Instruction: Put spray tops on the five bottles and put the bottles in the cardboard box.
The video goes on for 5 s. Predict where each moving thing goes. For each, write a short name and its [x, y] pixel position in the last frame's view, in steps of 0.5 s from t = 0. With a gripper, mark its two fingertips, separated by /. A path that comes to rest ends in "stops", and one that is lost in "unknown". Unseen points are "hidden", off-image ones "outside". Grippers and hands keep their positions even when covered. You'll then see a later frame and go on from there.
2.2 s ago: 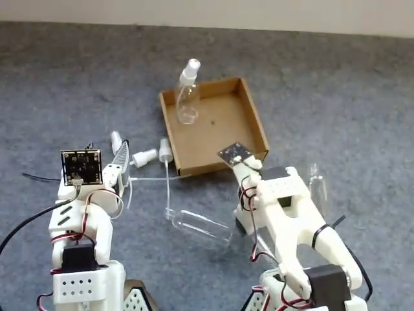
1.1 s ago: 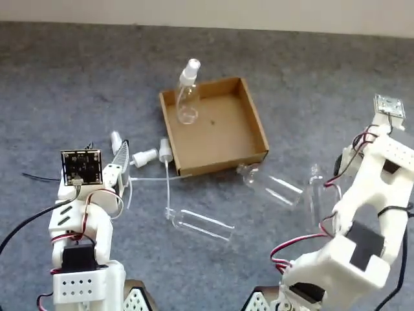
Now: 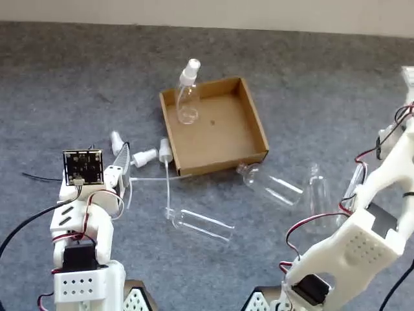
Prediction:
clear plastic bottle: [353, 194] [356, 196] [363, 200] [368, 205] [371, 210] [370, 210] [369, 210] [367, 210] [365, 210] [364, 211] [360, 215]
right gripper: [353, 183]/[375, 198] [361, 208]/[379, 189] [367, 218]/[374, 191] [370, 222]/[374, 195] [370, 222]/[379, 201] [359, 210]/[382, 209] [353, 204]/[382, 210] [349, 200]/[377, 204] [350, 203]/[376, 200] [350, 211]/[375, 200] [348, 214]/[374, 203]

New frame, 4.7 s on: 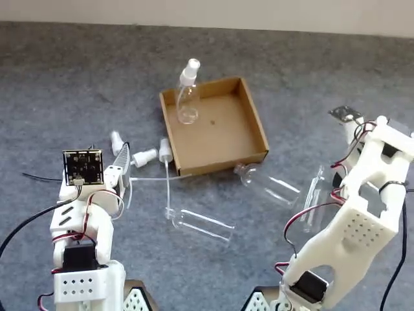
clear plastic bottle: [362, 213] [359, 217] [333, 240] [326, 251] [328, 254] [329, 255] [341, 260] hidden hidden hidden hidden
right gripper: [348, 214]/[374, 201] [348, 214]/[373, 204] [346, 210]/[369, 216] [351, 218]/[372, 226] [336, 244]/[358, 231] [335, 261]/[352, 240] [338, 271]/[352, 248] [343, 277]/[359, 256] [347, 282]/[363, 260] [350, 285]/[364, 263] [352, 289]/[366, 266]

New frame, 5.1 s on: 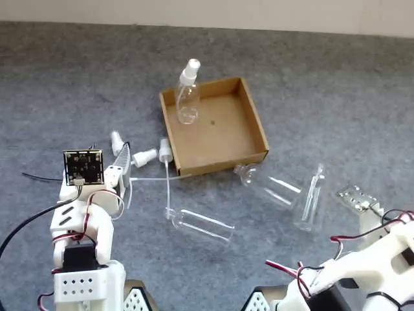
clear plastic bottle: hidden hidden hidden hidden hidden hidden hidden [345, 171] [345, 172] [347, 176] [350, 183]
right gripper: [353, 290]/[366, 266] [354, 279]/[368, 257] [355, 269]/[370, 247] [356, 259]/[371, 237] [356, 237]/[368, 214] [356, 215]/[364, 192] [355, 195]/[362, 172] [350, 183]/[368, 170] [348, 168]/[365, 184] [349, 164]/[356, 189] [349, 176]/[362, 191]

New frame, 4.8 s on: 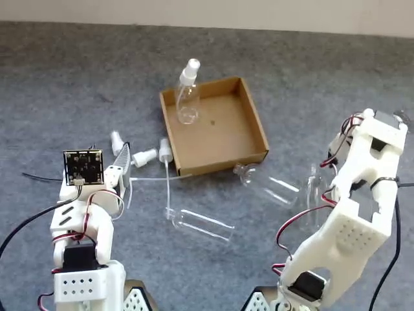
clear plastic bottle: [349, 181] [351, 186] [354, 190] [360, 189] [365, 188] [370, 188] [371, 189] [371, 189] [371, 189] [371, 190] [371, 193]
clear plastic bottle: [312, 199] [313, 204] [313, 209] stops
right gripper: [346, 167]/[356, 190] [352, 189]/[370, 192] [357, 205]/[382, 193] [357, 201]/[382, 189] [356, 196]/[382, 185] [356, 193]/[382, 182] [356, 193]/[382, 182] [356, 194]/[382, 182] [356, 194]/[382, 182] [354, 197]/[380, 184] [354, 197]/[379, 189]

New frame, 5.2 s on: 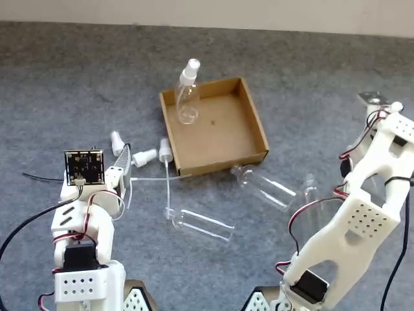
clear plastic bottle: [371, 194] hidden [387, 267] [407, 305] [404, 306] hidden hidden hidden hidden hidden [344, 162]
left gripper: [94, 146]/[128, 144] [96, 150]/[129, 149] [101, 153]/[133, 156] [103, 154]/[135, 159] stops
right gripper: [354, 196]/[379, 192] [354, 178]/[378, 185] [333, 146]/[359, 152] [367, 199]/[390, 200] [394, 257]/[411, 247] [401, 285]/[413, 271] outside outside outside [382, 223]/[397, 213] [337, 174]/[361, 165]

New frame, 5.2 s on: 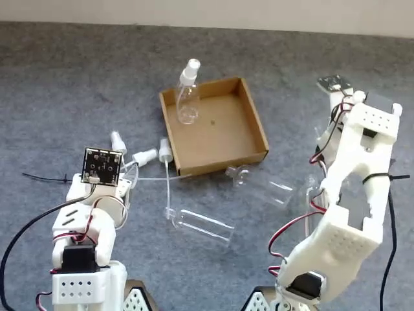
clear plastic bottle: [332, 155] [328, 152] [326, 151] [326, 151] [326, 151] [330, 152] [332, 153] [332, 155] [331, 155] [336, 162] [347, 171]
right gripper: [325, 168]/[349, 157] [337, 172]/[363, 167] [342, 168]/[366, 177] [333, 165]/[358, 174] [319, 169]/[348, 161] [338, 162]/[361, 170] [351, 154]/[364, 176] [341, 142]/[337, 169] [340, 144]/[336, 169] [338, 149]/[335, 173] [337, 164]/[351, 174]

